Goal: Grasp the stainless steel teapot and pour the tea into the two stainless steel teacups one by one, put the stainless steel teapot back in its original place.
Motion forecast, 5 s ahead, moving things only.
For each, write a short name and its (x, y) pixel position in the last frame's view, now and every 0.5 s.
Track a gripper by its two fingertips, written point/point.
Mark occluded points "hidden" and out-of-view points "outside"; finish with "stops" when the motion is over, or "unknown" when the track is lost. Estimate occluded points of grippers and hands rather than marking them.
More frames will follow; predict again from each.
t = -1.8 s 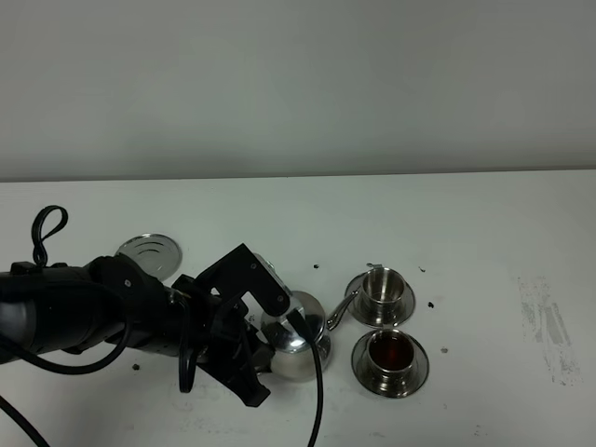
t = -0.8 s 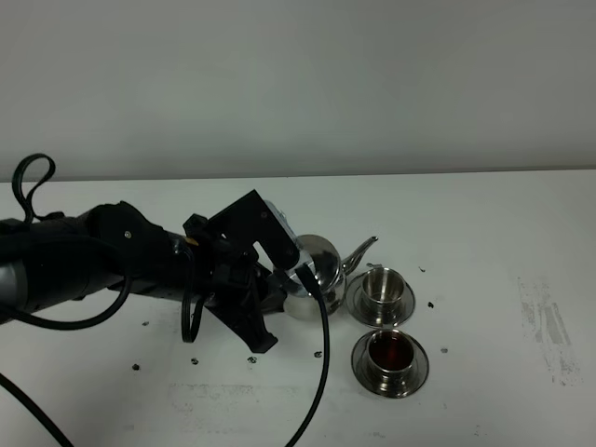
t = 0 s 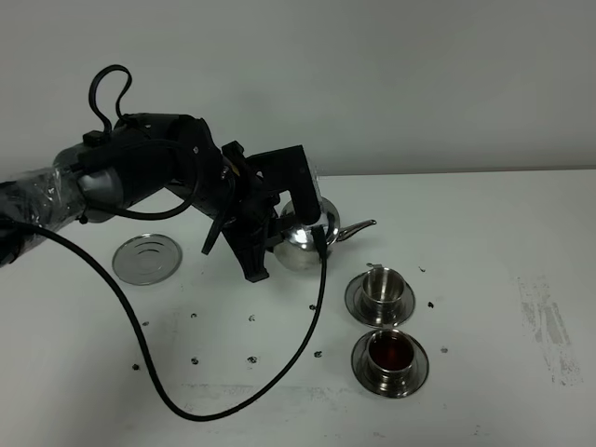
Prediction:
stainless steel teapot: (305, 235) (307, 239) (309, 242) (315, 243) (319, 242) (319, 239) (319, 236) (319, 233) (319, 230) (321, 227) (323, 224)
black robot gripper: (277, 229)/(280, 240) (280, 227)/(280, 238) (284, 225)/(282, 236) (290, 224)/(287, 235) (295, 223)/(291, 233) (297, 220)/(291, 230) (297, 217)/(292, 227) (297, 215)/(292, 225) (298, 213)/(292, 223) (301, 210)/(294, 219) (303, 207)/(296, 217)

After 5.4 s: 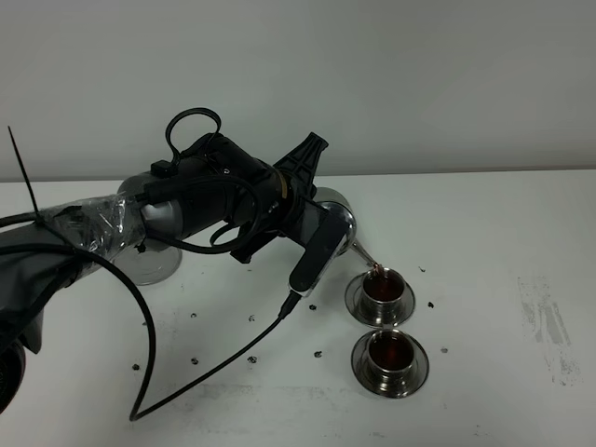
stainless steel teapot: (323, 223) (324, 223) (323, 226) (319, 228) (315, 230) (307, 247) (305, 253) (275, 249) (207, 241) (141, 236) (127, 230)
black robot gripper: (304, 206)/(296, 215) (303, 207)/(297, 216) (298, 211)/(295, 221) (291, 219)/(292, 230) (284, 230)/(290, 240) (279, 253)/(286, 261) (277, 261)/(286, 269) (248, 259)/(257, 266) (180, 256)/(189, 262) (119, 253)/(129, 258) (109, 248)/(120, 252)

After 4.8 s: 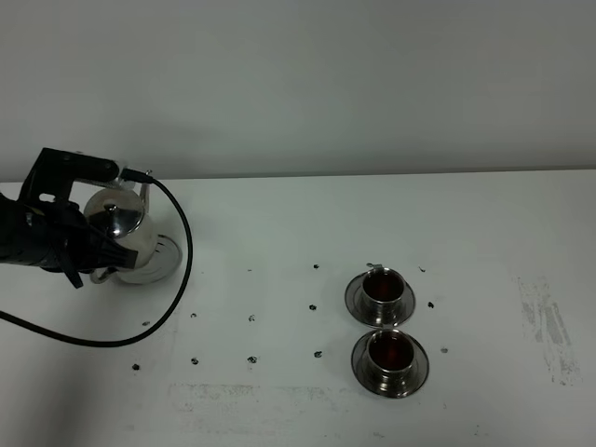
stainless steel teapot: (121, 230) (135, 230) (143, 235) (145, 239) stops
black robot gripper: (101, 249)/(113, 252) (119, 248)/(131, 252) (126, 253)/(137, 257) (128, 257)/(140, 261) (126, 254)/(143, 260) (121, 244)/(149, 257) (111, 213)/(144, 234) (60, 171)/(96, 190) outside outside outside

